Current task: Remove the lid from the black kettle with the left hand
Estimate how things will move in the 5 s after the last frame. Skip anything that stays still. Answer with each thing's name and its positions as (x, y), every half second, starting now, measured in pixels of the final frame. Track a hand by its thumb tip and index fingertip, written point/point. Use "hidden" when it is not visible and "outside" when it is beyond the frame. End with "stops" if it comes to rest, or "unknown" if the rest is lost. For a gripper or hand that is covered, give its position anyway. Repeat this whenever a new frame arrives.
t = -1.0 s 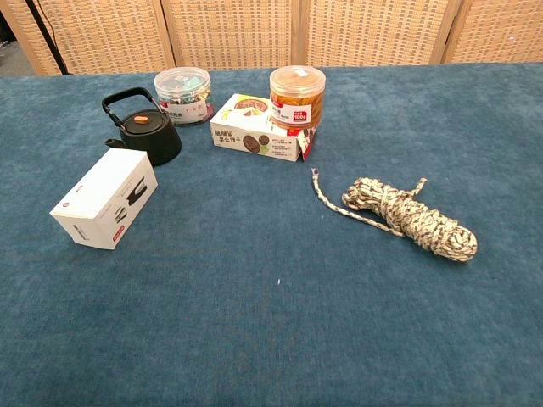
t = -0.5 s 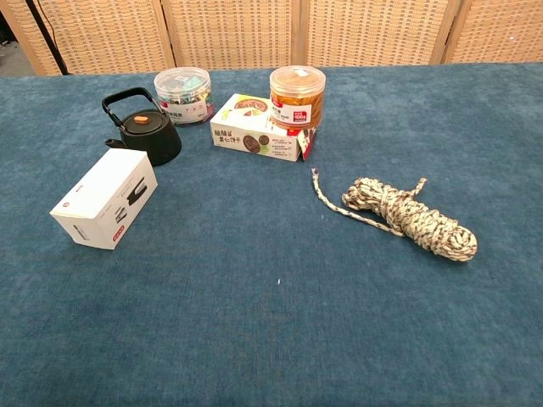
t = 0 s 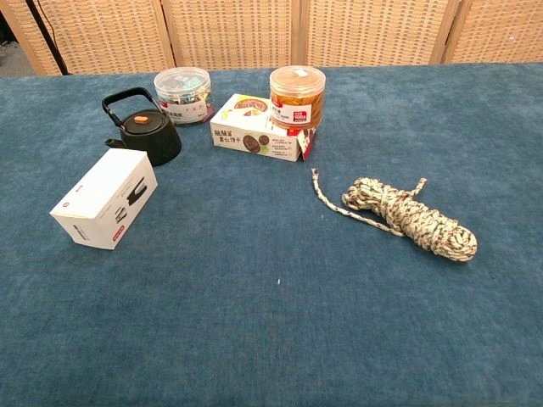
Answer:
black kettle lid with orange knob: (143, 121) (143, 121) (143, 121) (143, 121) (143, 121) (143, 121) (143, 121) (143, 121) (140, 114) (118, 96) (59, 130)
left robot hand: outside (57, 83)/(82, 14) (117, 107)/(135, 70) (125, 114)/(136, 94) (131, 115)/(141, 102) (133, 118)/(143, 107) (136, 123)/(145, 113) (137, 125)/(144, 115) (134, 115)/(139, 106) (110, 96)/(115, 87) (49, 131)/(54, 120)

